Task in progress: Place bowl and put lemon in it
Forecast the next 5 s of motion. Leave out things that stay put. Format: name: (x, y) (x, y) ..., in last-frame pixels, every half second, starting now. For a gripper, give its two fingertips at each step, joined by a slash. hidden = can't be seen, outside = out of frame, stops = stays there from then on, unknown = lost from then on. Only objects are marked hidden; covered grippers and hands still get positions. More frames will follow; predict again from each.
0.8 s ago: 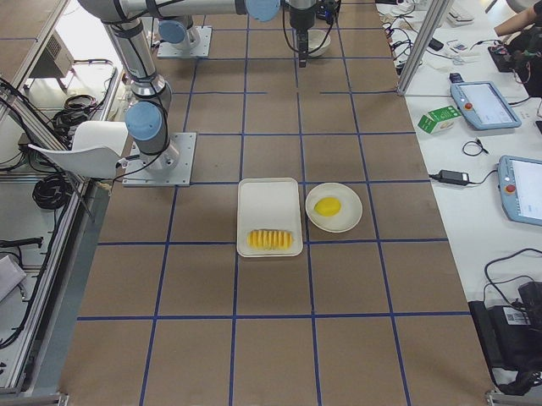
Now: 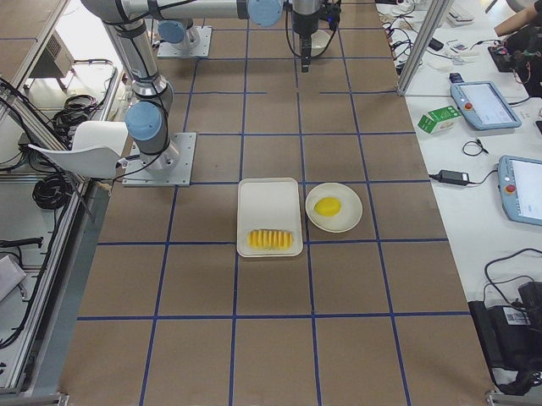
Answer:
yellow lemon: (328, 206) (328, 206) (328, 206) (328, 206) (328, 204) (327, 197) (322, 170) (311, 120) (304, 86) (300, 68) (300, 63)
white bowl: (314, 42) (314, 42) (314, 42) (314, 42) (314, 42) (314, 42) (314, 42) hidden hidden (318, 55) (307, 74)
left gripper: (305, 73)/(305, 66) (316, 116)/(316, 109) (327, 160)/(327, 152) (333, 197)/(332, 187) (332, 213)/(331, 200) (331, 205)/(330, 194) (324, 177)/(324, 167) (311, 126)/(311, 117) (302, 92)/(302, 83) (297, 74)/(298, 65) (296, 69)/(297, 61)
right gripper: outside outside outside outside outside outside (318, 35)/(318, 30) (318, 31)/(318, 28) (317, 35)/(317, 33) (315, 46)/(315, 43) (306, 65)/(306, 63)

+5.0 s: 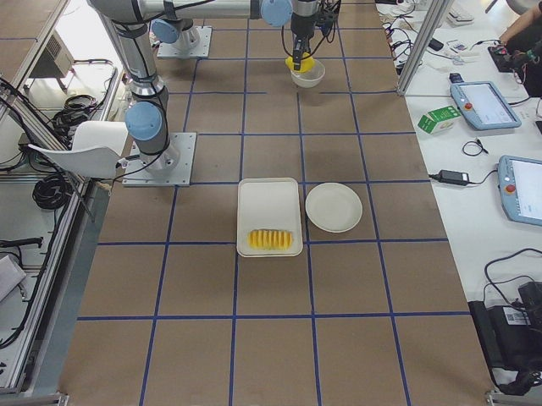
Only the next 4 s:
yellow lemon: (300, 63) (302, 61) (303, 66) (304, 71) (306, 76) (303, 80) stops
white bowl: (307, 74) (302, 80) stops
left gripper: (296, 69)/(297, 61) (299, 69)/(300, 59) (301, 73)/(301, 64) (303, 77)/(303, 69) (305, 82)/(305, 74) (304, 77)/(304, 69) (302, 70)/(302, 62) (296, 66)/(296, 59) (292, 67)/(292, 60)

